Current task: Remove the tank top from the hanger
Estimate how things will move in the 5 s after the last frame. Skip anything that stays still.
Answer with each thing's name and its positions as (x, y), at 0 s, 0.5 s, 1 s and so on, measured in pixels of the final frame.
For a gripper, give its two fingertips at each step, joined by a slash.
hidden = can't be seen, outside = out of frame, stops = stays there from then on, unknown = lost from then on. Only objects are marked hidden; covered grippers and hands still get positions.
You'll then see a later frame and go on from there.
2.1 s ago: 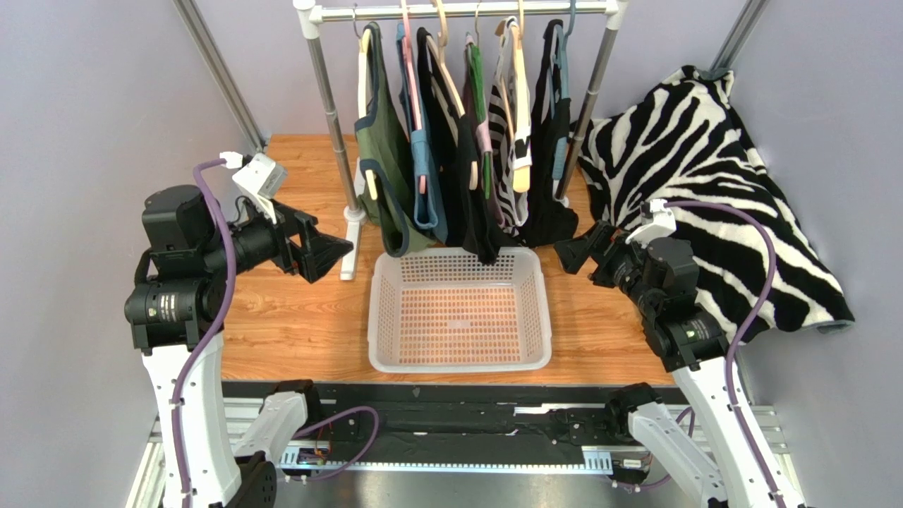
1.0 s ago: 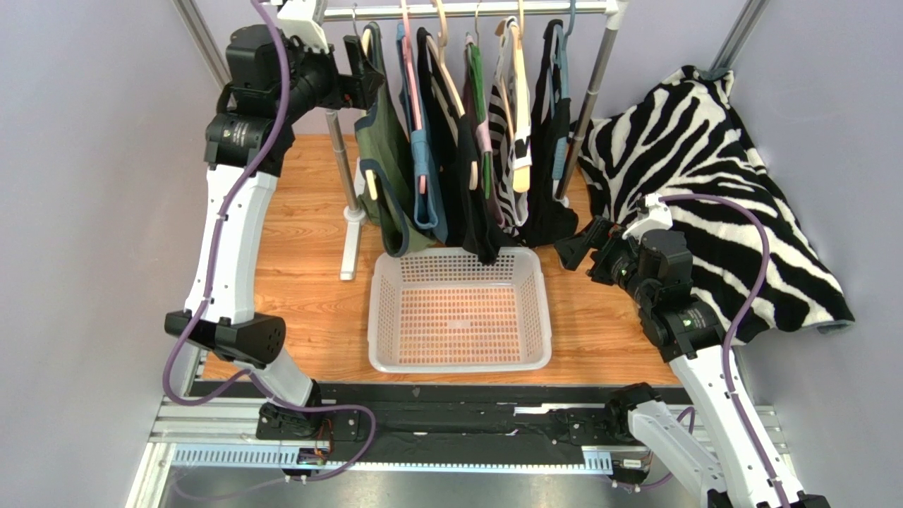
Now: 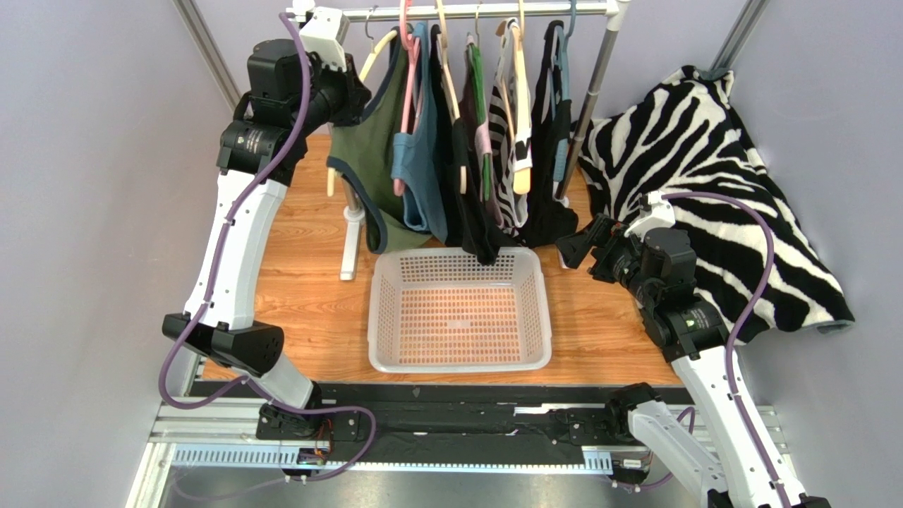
green tank top: (375, 152) (364, 155) (345, 164) (326, 184) (342, 224) (390, 197) (411, 177) (414, 230) (415, 295) stops
cream hanger with metal hook: (358, 97) (339, 100) (300, 114) (234, 141) (214, 175) (251, 115) (317, 93) (376, 158) (395, 233) stops
robot's left gripper: (363, 91)/(368, 92) (349, 79)/(354, 80) (312, 110)/(317, 113) (222, 172)/(229, 178) (176, 234)/(185, 244) (222, 127)/(230, 137) (269, 89)/(276, 98) (323, 201)/(327, 209) (366, 239)/(368, 244) (370, 241)/(373, 246) (371, 247)/(373, 252)
robot's right gripper: (559, 241)/(593, 250) (559, 241)/(593, 250) (559, 242)/(591, 250) (561, 243)/(593, 251) (563, 244)/(595, 251) (564, 244)/(595, 251) (564, 244)/(596, 251) (561, 243)/(592, 250) (564, 237)/(597, 237) (475, 250)/(504, 233) (467, 226)/(496, 211)

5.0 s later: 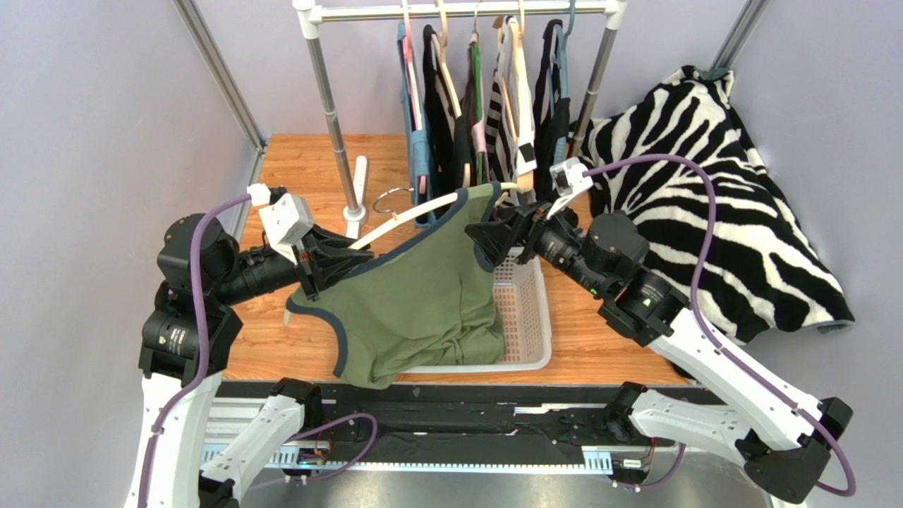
green tank top: (409, 296) (409, 297) (417, 299) (436, 298) (439, 303) (431, 307) (417, 321) (419, 322) (419, 320) (425, 319) (428, 305)
cream hanger with metal hook: (398, 237) (399, 241) (400, 246) (405, 253) (409, 248) (427, 240) (426, 257) (442, 265) (449, 267) (479, 275) (496, 265)
robot's left gripper: (371, 246)/(373, 251) (370, 252)/(373, 257) (369, 257)/(371, 262) (363, 276)/(365, 281) (357, 271)/(359, 277) (393, 248)/(394, 253) (396, 257)/(396, 263) (424, 268)/(423, 273) (433, 266)/(432, 272) (437, 253)/(433, 280) (376, 170)/(398, 228)
robot's right gripper: (468, 226)/(497, 211) (467, 224)/(474, 220) (501, 213)/(501, 213) (556, 201)/(556, 201) (567, 219)/(567, 219) (556, 238)/(584, 239) (560, 260)/(589, 236) (518, 268)/(534, 232) (500, 280)/(512, 242) (501, 276)/(502, 273) (525, 270)/(527, 267)

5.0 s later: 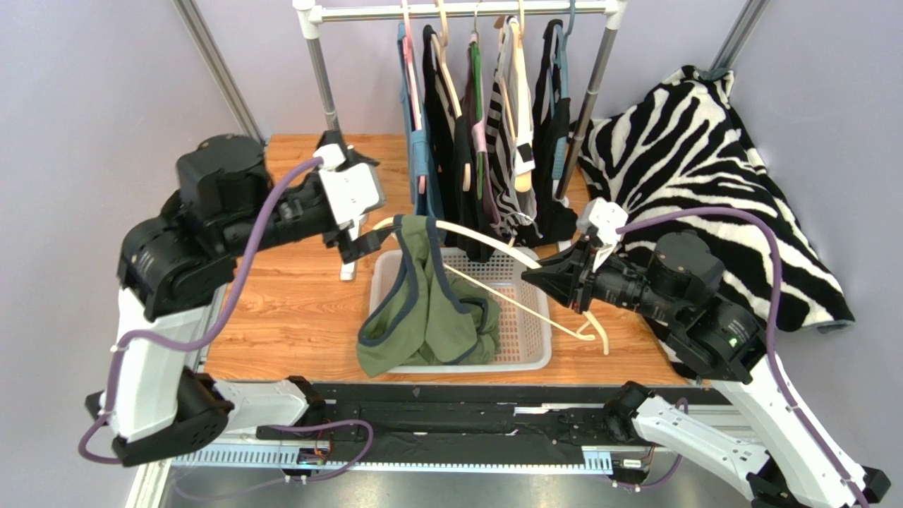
green tank top: (427, 308) (432, 290) (440, 293) (441, 289) (433, 288) (439, 301) (451, 326) stops
cream hanger with metal hook: (497, 268) (497, 244) (512, 248) (522, 255) (545, 279) (594, 273) (574, 257) (514, 299) (495, 300) (484, 298) (478, 294)
robot's left gripper: (380, 167)/(401, 226) (393, 211)/(407, 253) (425, 212)/(433, 231) (431, 208)/(431, 208) (394, 182)/(394, 182) (444, 217)/(444, 217) (450, 230)/(452, 285) (396, 231)/(398, 296) (431, 275)/(420, 328) (430, 289)/(428, 297) (431, 289)/(431, 290)
robot's right gripper: (523, 272)/(525, 269) (527, 249)/(529, 246) (536, 256)/(538, 253) (546, 260)/(548, 257) (573, 293)/(576, 289) (649, 298)/(652, 294) (613, 274)/(616, 271) (540, 304)/(542, 300) (520, 306)/(520, 301) (519, 302)/(519, 298) (517, 297)/(518, 292)

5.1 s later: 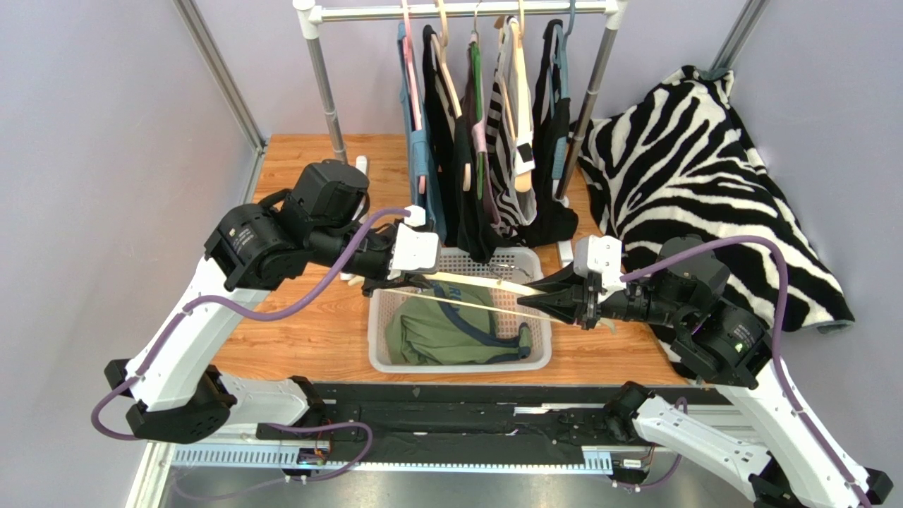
cream hanger with metal hook: (477, 294) (446, 274) (363, 285) (307, 194) (320, 170) (328, 124) (328, 109) (329, 99) (340, 93) (347, 96) (351, 99)
robot's left gripper: (431, 285)/(431, 285) (367, 279)/(367, 282) (300, 317)/(302, 321) (258, 245)/(262, 247) (300, 192)/(303, 193) (308, 139)/(311, 140) (311, 121)/(314, 121) (310, 112)/(314, 113) (322, 106)/(325, 107) (307, 113)/(342, 123) (285, 134)/(337, 153)
robot's right gripper: (518, 294)/(519, 290) (537, 266)/(550, 241) (561, 234)/(582, 214) (574, 227)/(598, 211) (567, 225)/(590, 210) (558, 230)/(580, 214) (547, 238)/(567, 222) (542, 245)/(561, 229) (543, 249)/(561, 232) (503, 198)/(521, 182) (400, 132)/(428, 113)

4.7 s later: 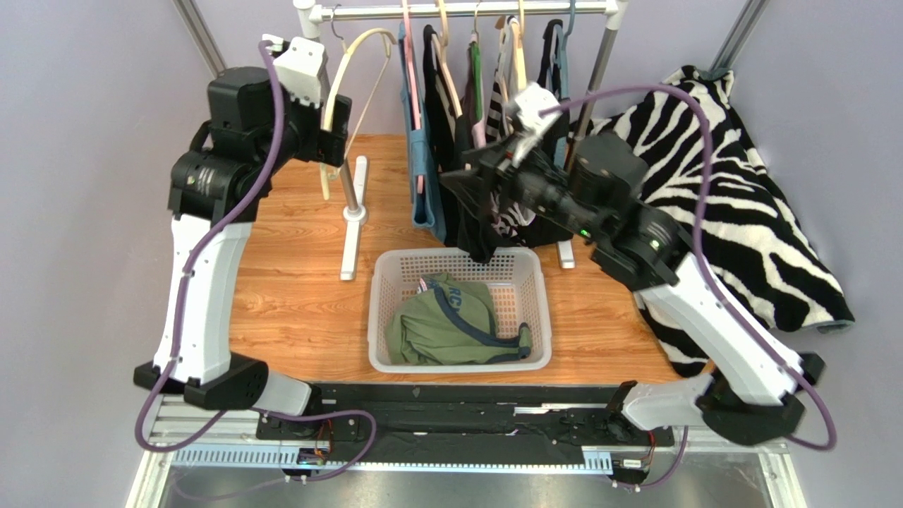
blue tank top: (423, 144) (423, 144) (423, 144) (417, 144) (416, 144) (430, 144) (437, 146) (443, 155) (502, 157) (512, 203) (489, 231)
pink hanger: (415, 93) (415, 93) (415, 93) (405, 92) (406, 89) (428, 87) (439, 87) (445, 95) (547, 94) (547, 119) (491, 145)
robot's left gripper: (293, 118)/(344, 133) (282, 150)/(334, 172) (281, 153)/(333, 179) (283, 155)/(334, 182) (284, 157)/(335, 185) (286, 162)/(336, 189) (285, 162)/(335, 189) (287, 163)/(337, 191) (290, 163)/(339, 193) (296, 166)/(343, 197) (318, 208)/(351, 257)
robot's right gripper: (445, 174)/(467, 154) (388, 134)/(420, 117) (399, 140)/(435, 126) (416, 155)/(433, 148) (432, 145)/(436, 143) (455, 127)/(459, 126) (462, 140)/(465, 139) (478, 157)/(482, 156) (588, 183)/(590, 180) (648, 213)/(650, 208) (588, 227)/(591, 222)

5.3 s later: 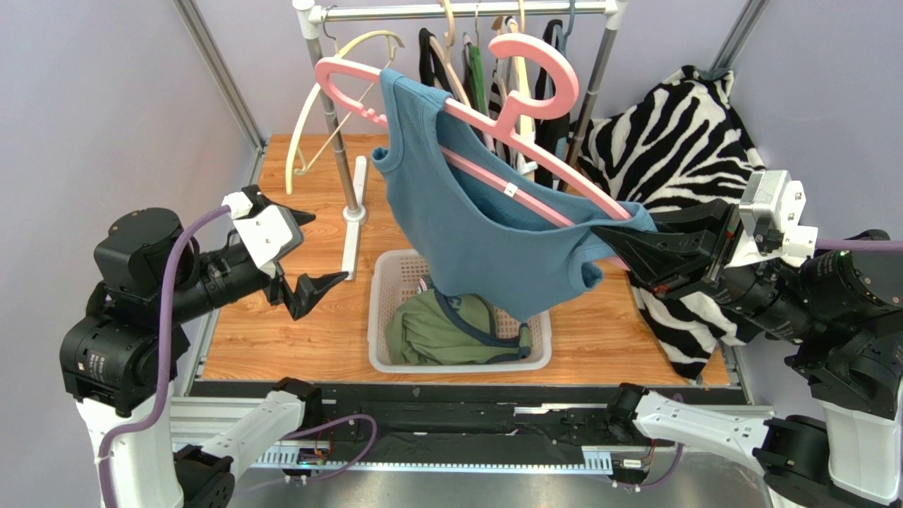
cream hanger with metal hook: (336, 96) (336, 90) (343, 94) (342, 98) (345, 101) (349, 102) (356, 102) (361, 101) (364, 96) stops
blue tank top: (487, 214) (469, 277) (455, 313) (448, 317) (442, 316) stops
pink hanger: (485, 147) (452, 219) (431, 281) (417, 287) (407, 282) (399, 277) (394, 277) stops
robot's left gripper: (317, 217)/(348, 270) (313, 240)/(338, 304) (343, 234)/(358, 299) (368, 251)/(369, 292) (389, 252)/(386, 282) (387, 271)/(387, 272) stops
robot's right gripper: (592, 220)/(594, 215) (549, 258)/(551, 254) (532, 303)/(532, 298) (522, 306)/(522, 302) (509, 298)/(510, 294) (498, 290)/(498, 286) (522, 297)/(528, 269) (511, 288)/(513, 275) (518, 291)/(521, 277) (529, 290)/(530, 284) (528, 283)/(528, 283)

